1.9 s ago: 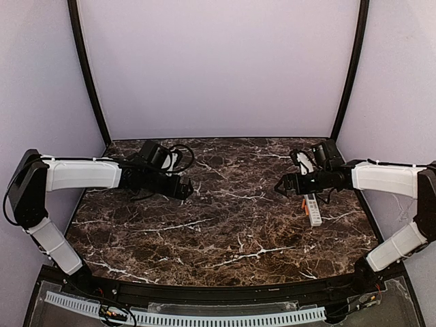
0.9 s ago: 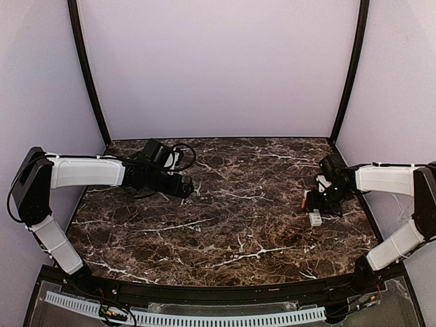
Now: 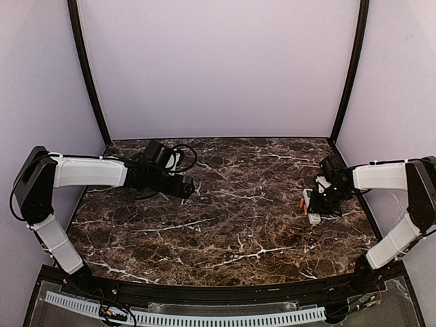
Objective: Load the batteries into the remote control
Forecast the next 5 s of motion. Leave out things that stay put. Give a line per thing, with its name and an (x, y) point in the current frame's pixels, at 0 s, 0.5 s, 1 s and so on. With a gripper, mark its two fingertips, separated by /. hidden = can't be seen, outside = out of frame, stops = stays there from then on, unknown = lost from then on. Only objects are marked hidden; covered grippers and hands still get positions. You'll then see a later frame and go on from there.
white remote control: (311, 206) (308, 206) (307, 203) (306, 202) (273, 171) (242, 158) (222, 156) (220, 157) (220, 159) (216, 169) (212, 185)
orange battery: (302, 203) (295, 202) (290, 200) (286, 199) stops
orange battery: (305, 210) (298, 210) (293, 210) stops
white battery cover: hidden hidden hidden hidden (264, 173) (248, 174) (230, 175) (228, 176) (228, 178) (218, 187) (210, 200)
robot's left gripper: (171, 185)/(194, 190) (171, 187)/(194, 192) (171, 187)/(194, 192) (171, 187)/(194, 192) (172, 173)/(194, 177) (191, 151)/(202, 154) (203, 148)/(205, 151) (212, 150)/(212, 150) (217, 148)/(217, 149) (218, 160)/(223, 160) (205, 189)/(214, 191)
robot's right gripper: (308, 211)/(317, 212) (305, 210)/(314, 211) (305, 207)/(313, 208) (304, 206)/(312, 207) (275, 172)/(281, 172) (235, 169)/(236, 168) (228, 167)/(225, 167) (225, 169)/(222, 169) (225, 171)/(222, 171) (240, 165)/(240, 166) (250, 167)/(257, 168)

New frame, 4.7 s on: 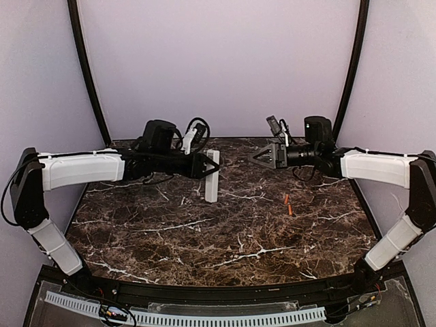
white remote control: (213, 176) (212, 192) (211, 208) (211, 211) stops
white battery cover: (211, 193) (209, 205) (206, 218) (206, 219) (206, 219) (206, 219) (206, 219) (208, 220) (215, 221) stops
robot's left gripper: (212, 167)/(219, 168) (206, 201)/(214, 203) (211, 202)/(220, 203) (203, 205)/(224, 207) (186, 217)/(203, 217) (201, 216)/(211, 216) (200, 210)/(211, 210) (199, 220)/(209, 221) (206, 225)/(215, 226) (201, 215)/(209, 231) (207, 215)/(212, 240)
robot's right gripper: (249, 159)/(252, 160) (252, 168)/(259, 168) (254, 171)/(261, 172) (248, 179)/(256, 180) (230, 184)/(238, 185) (223, 186)/(230, 186) (220, 191)/(225, 190) (218, 195)/(222, 195) (218, 196)/(221, 195) (212, 184)/(216, 182) (207, 188)/(211, 186)

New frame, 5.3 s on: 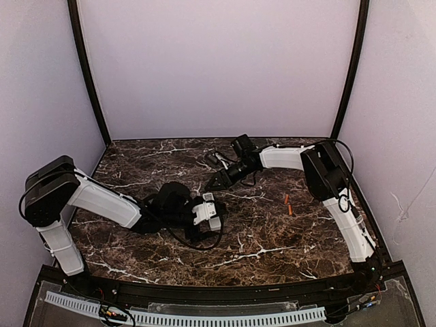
white remote control: (212, 211) (212, 211) (212, 211) (212, 211) (212, 211) (210, 211) (209, 211) (210, 209) (209, 212) (220, 210) (223, 211)
white battery cover: (215, 221) (215, 221) (215, 221) (215, 221) hidden (208, 221) (207, 220) hidden hidden (207, 213) (210, 214)
robot's left gripper: (213, 210)/(218, 234) (213, 214)/(217, 235) (214, 214)/(217, 231) (215, 217)/(217, 229) (214, 223)/(215, 235) (200, 209)/(208, 234) (197, 210)/(213, 231) (203, 207)/(217, 220) (202, 214)/(208, 222) (213, 208)/(216, 219) (216, 208)/(219, 219)
robot's right gripper: (206, 190)/(211, 188) (206, 192)/(210, 189) (207, 192)/(210, 189) (207, 192)/(210, 189) (207, 192)/(210, 189) (214, 197)/(217, 195) (227, 206)/(231, 204) (240, 185)/(247, 185) (242, 189)/(249, 191) (238, 201)/(240, 203) (233, 205)/(234, 207)

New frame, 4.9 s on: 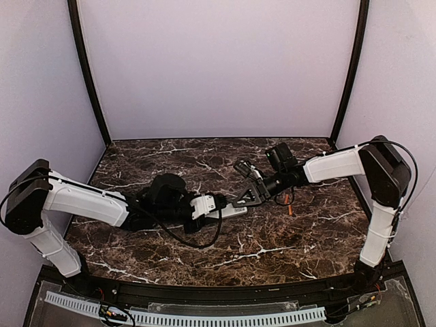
white remote control: (223, 212) (222, 208) (220, 208) (220, 196) (220, 189) (222, 188) (224, 187) (226, 187) (228, 188) (237, 186) (242, 188)
white battery cover: (210, 215) (208, 211) (206, 211) (206, 197) (206, 189) (207, 188) (207, 186) (205, 186) (205, 188) hidden (226, 193)
robot's left gripper: (216, 208)/(219, 220) (215, 205)/(218, 216) (210, 195)/(217, 217) (188, 177)/(202, 186) (200, 190)/(210, 192) (202, 186)/(207, 186) (204, 185)/(207, 185) (199, 186)/(205, 186) (199, 186)/(202, 186) (198, 186)/(199, 186) (189, 185)/(193, 184)
robot's right gripper: (234, 205)/(234, 207) (233, 207)/(233, 208) (233, 208)/(234, 209) (234, 198)/(234, 198) (233, 192)/(233, 192) (235, 191)/(235, 191) (238, 190)/(237, 190) (239, 190)/(239, 191) (240, 192)/(240, 192) (247, 190)/(248, 191) (251, 192)/(252, 193)

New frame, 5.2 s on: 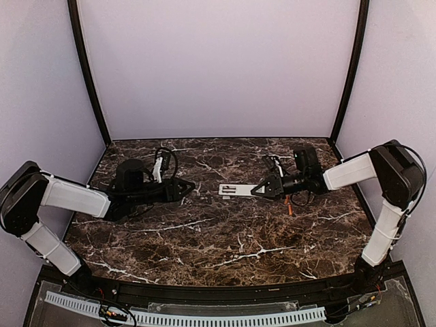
white remote control: (242, 190) (234, 204) (225, 218) (224, 220) (222, 233) (222, 237) stops
orange battery: (286, 199) (286, 199) hidden hidden (286, 199) (286, 199) (286, 199) (286, 199) hidden hidden (243, 194)
robot's left gripper: (186, 187)/(194, 186) (197, 190)/(211, 210) (211, 208)/(217, 233) (213, 218)/(215, 230) (210, 230)/(211, 241) (212, 236)/(213, 247) (211, 233)/(213, 250) (211, 224)/(216, 250) (203, 201)/(214, 227) (180, 190)/(198, 210) (171, 199)/(187, 211)
robot's right gripper: (253, 192)/(254, 193) (245, 206)/(246, 207) (237, 219)/(238, 219) (236, 220)/(237, 221) (250, 201)/(253, 203) (273, 195)/(278, 195) (281, 201)/(285, 201) (286, 199)/(290, 199) (284, 201)/(288, 201) (274, 199)/(276, 199) (244, 195)/(245, 194)

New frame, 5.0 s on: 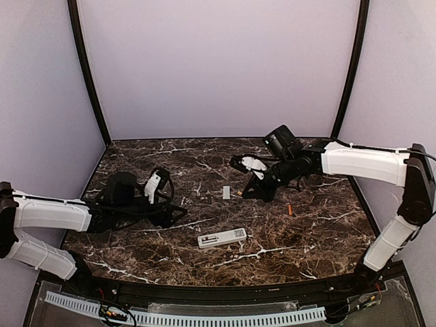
orange battery: (243, 194) (235, 194) (227, 193) (220, 193) (219, 193) (215, 179) (217, 183) (217, 185) stops
robot's left gripper: (172, 200)/(187, 211) (198, 191)/(201, 191) (211, 185)/(213, 185) (217, 188)/(219, 188) (218, 189)/(219, 189) (211, 175)/(210, 174) (213, 179)/(212, 178) (212, 181)/(212, 180) (212, 183)/(212, 182) (212, 184)/(212, 183) (206, 190)/(204, 181)
robot's right gripper: (243, 196)/(244, 195) (225, 192)/(226, 190) (221, 196)/(221, 194) (219, 195)/(220, 193) (220, 194)/(220, 192) (231, 185)/(235, 172) (228, 183)/(230, 173) (223, 190)/(225, 182) (220, 190)/(221, 185) (220, 189)/(221, 187) (222, 191)/(223, 189)

